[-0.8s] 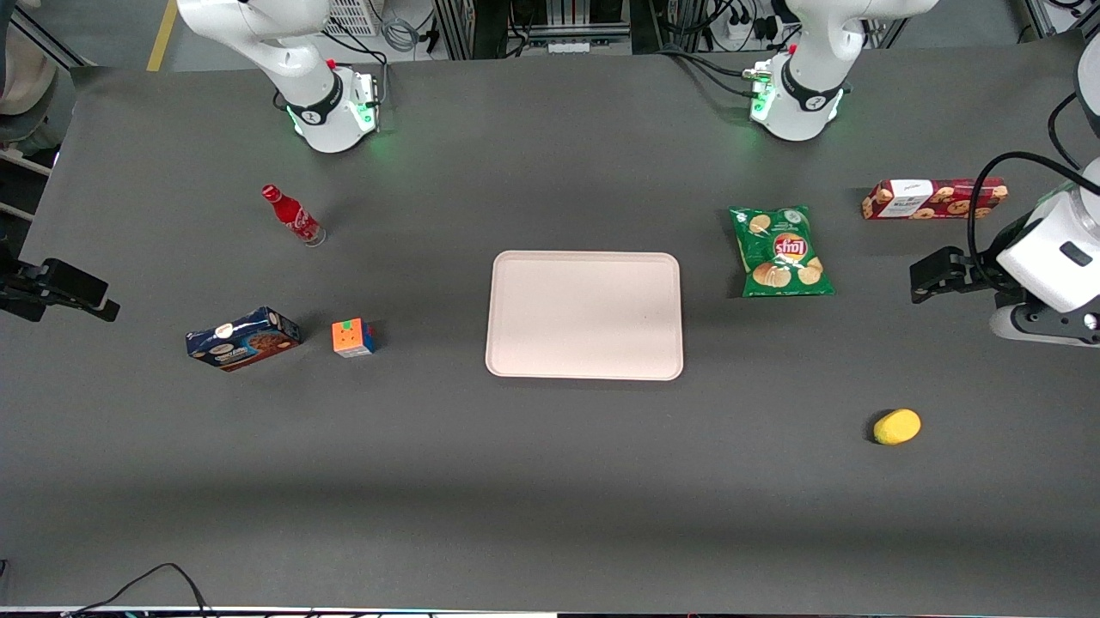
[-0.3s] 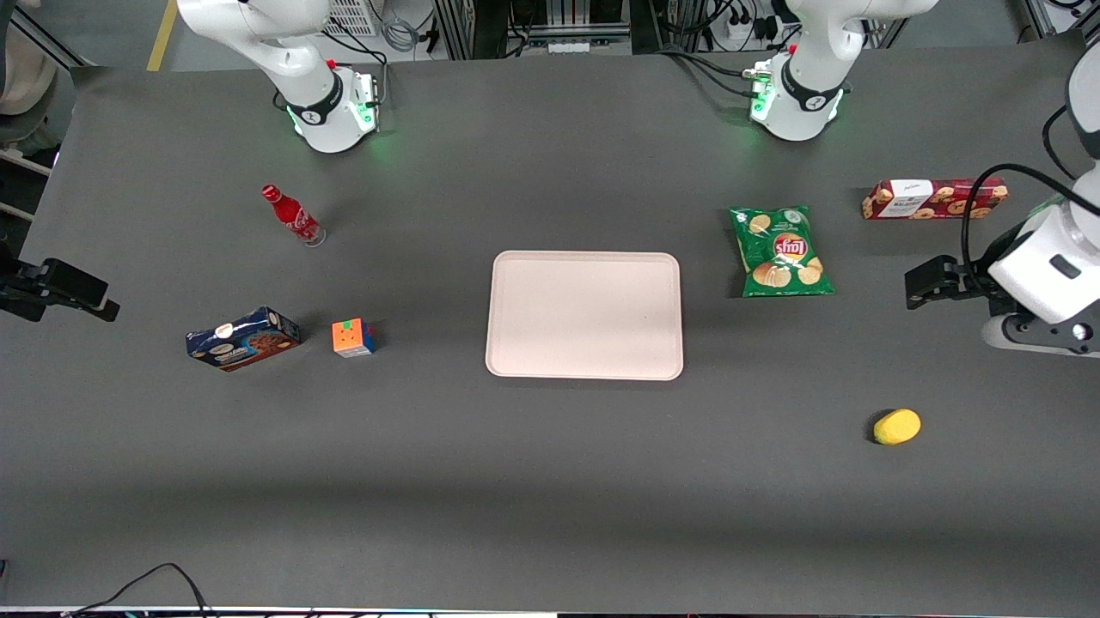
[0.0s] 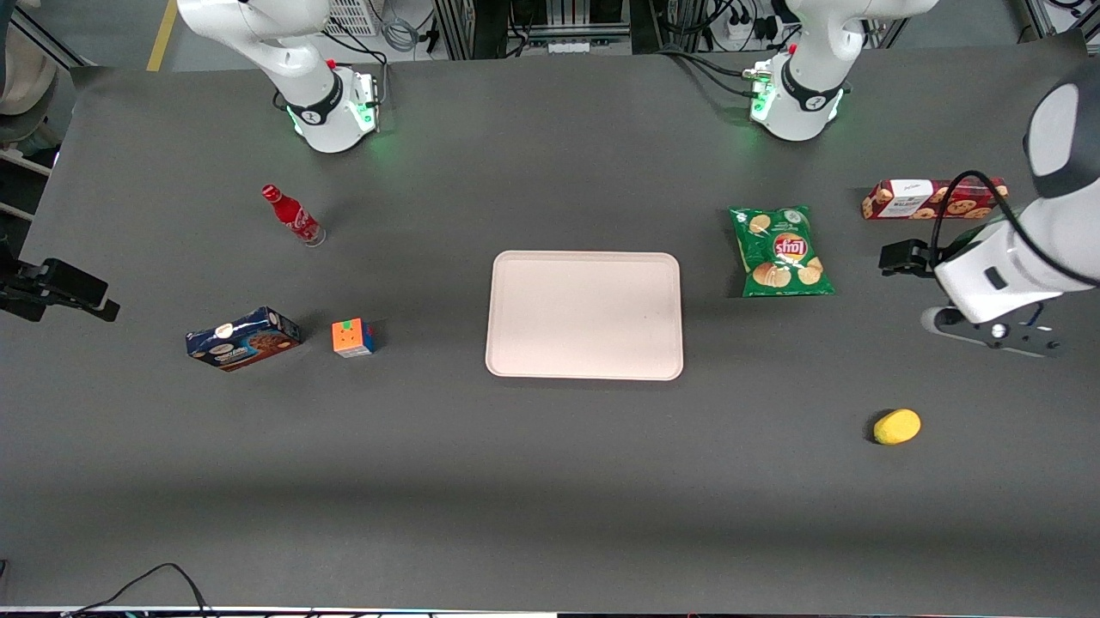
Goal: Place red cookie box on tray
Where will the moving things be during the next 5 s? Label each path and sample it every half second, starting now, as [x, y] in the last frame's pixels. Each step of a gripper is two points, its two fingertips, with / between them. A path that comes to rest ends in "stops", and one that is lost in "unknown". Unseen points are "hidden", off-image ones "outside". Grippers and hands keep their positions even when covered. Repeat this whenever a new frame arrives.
gripper: [889, 271]/[958, 285] [897, 249]/[948, 284] [921, 208]/[947, 255] [945, 184]/[954, 230] [956, 174]/[960, 218] [954, 167]/[958, 209] [952, 169]/[958, 210] [952, 167]/[960, 207] [945, 168]/[953, 208] [939, 181]/[942, 203] [934, 198]/[936, 206]

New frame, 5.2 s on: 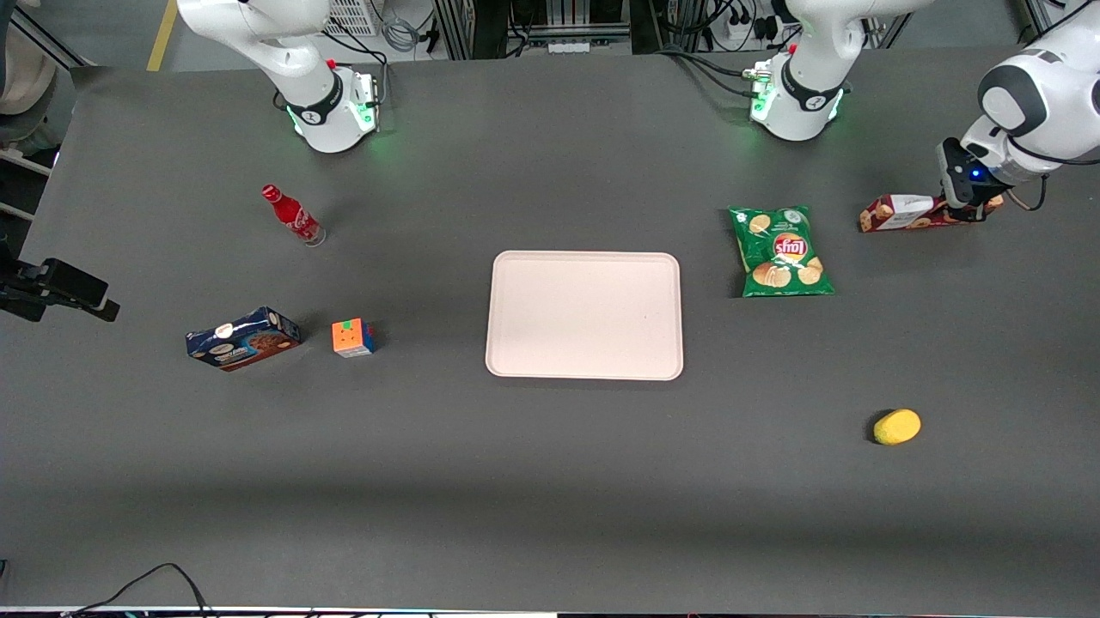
red cookie box: [932, 209] [903, 245] [874, 280] [820, 297] [754, 304] [687, 311] [658, 310] stops
gripper: [935, 205]/[938, 212] [943, 249]/[946, 256] [901, 267]/[908, 273] [759, 255]/[767, 258] [671, 286]/[679, 287] [659, 300]/[666, 301] [649, 299]/[656, 300] [652, 296]/[659, 296] [653, 296]/[661, 296] [638, 301]/[678, 303] [669, 321]/[723, 318]

